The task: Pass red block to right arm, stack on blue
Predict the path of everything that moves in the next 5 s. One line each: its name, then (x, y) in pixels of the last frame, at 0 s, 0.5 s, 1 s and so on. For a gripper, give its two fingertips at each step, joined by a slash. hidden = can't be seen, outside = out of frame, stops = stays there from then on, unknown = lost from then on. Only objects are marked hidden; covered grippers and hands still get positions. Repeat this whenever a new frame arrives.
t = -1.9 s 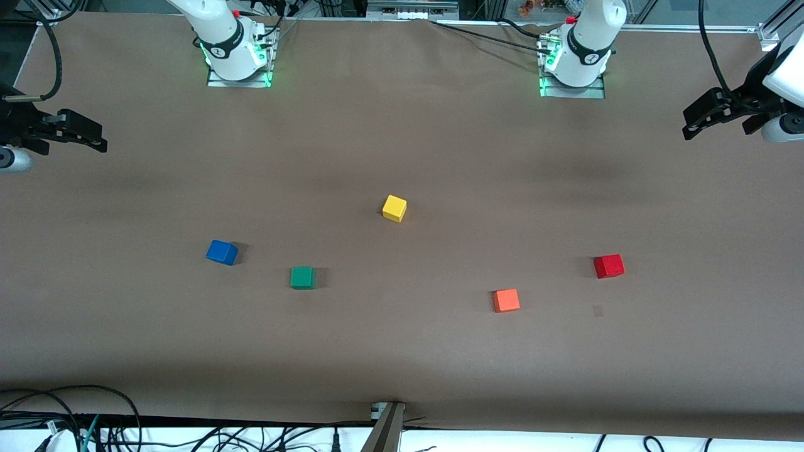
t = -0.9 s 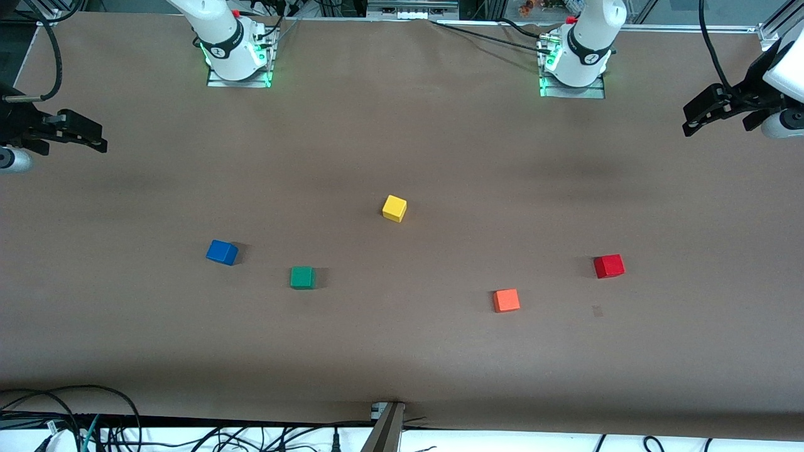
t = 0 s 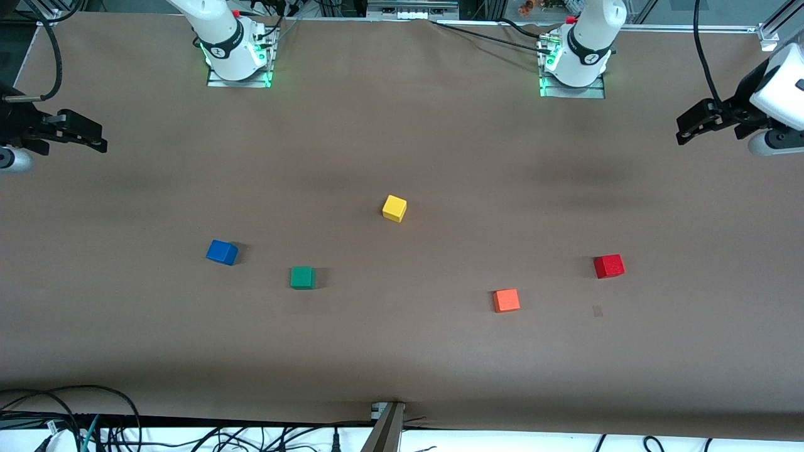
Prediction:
robot's left gripper: (680, 139)/(734, 134) (685, 155)/(738, 149) (700, 174)/(751, 166) (705, 163)/(757, 155) (688, 167)/(736, 159) (672, 193)/(717, 186) (629, 234)/(669, 235) (592, 258)/(628, 262) (597, 259)/(631, 263) (594, 266)/(623, 270) (603, 271)/(622, 274)
robot's right gripper: (50, 150)/(103, 148) (50, 150)/(103, 148) (50, 150)/(103, 148) (50, 150)/(103, 148) (50, 150)/(103, 148) (50, 150)/(103, 148) (50, 150)/(103, 148) (49, 150)/(102, 148) (50, 151)/(103, 148) (56, 155)/(108, 152) (77, 170)/(127, 166)

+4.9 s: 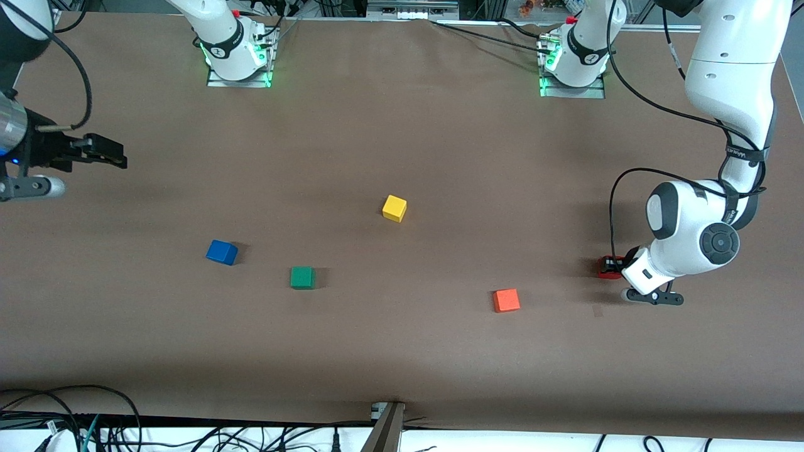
red block: (609, 266) (580, 270) (551, 274) (515, 274) (453, 251) (433, 239) (422, 234) (421, 234) (415, 237) (379, 246) (291, 259)
robot's left gripper: (602, 270)/(622, 272) (612, 272)/(631, 283) (558, 269)/(572, 286) (515, 260)/(522, 285) (453, 236)/(454, 265) (428, 218)/(426, 247) (422, 219)/(420, 247) (422, 219)/(420, 247) (430, 215)/(426, 250) (474, 237)/(474, 283) (556, 265)/(567, 305)
robot's right gripper: (73, 167)/(123, 164) (112, 180)/(156, 175) (200, 206)/(225, 201) (278, 224)/(287, 219) (361, 227)/(365, 224) (400, 228)/(403, 227) (405, 228)/(409, 229) (417, 233)/(423, 234) (424, 235)/(429, 236) (382, 255)/(393, 252) (259, 263)/(280, 257)

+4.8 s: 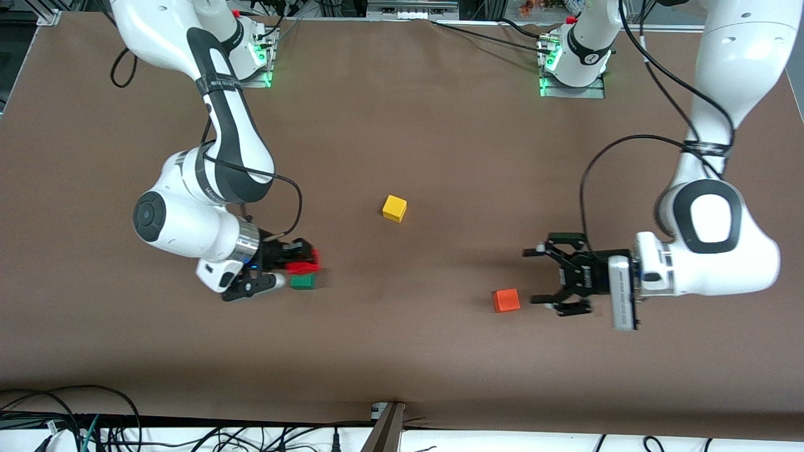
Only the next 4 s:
red block: (301, 260) (268, 256) (234, 253) (206, 250) stops
robot's left gripper: (523, 255)/(530, 297) (636, 274)/(659, 310) (752, 230)/(803, 263) (750, 188)/outside (766, 157)/outside (752, 141)/outside (694, 144)/(749, 147) (694, 146)/(749, 148) (702, 148)/(757, 150)
robot's right gripper: (296, 267)/(315, 261) (211, 253)/(233, 248) (197, 250)/(218, 248) (196, 252)/(217, 251) (197, 251)/(218, 252) (196, 252)/(222, 253) (175, 248)/(213, 248) (124, 217)/(168, 214) (93, 195)/(143, 189)

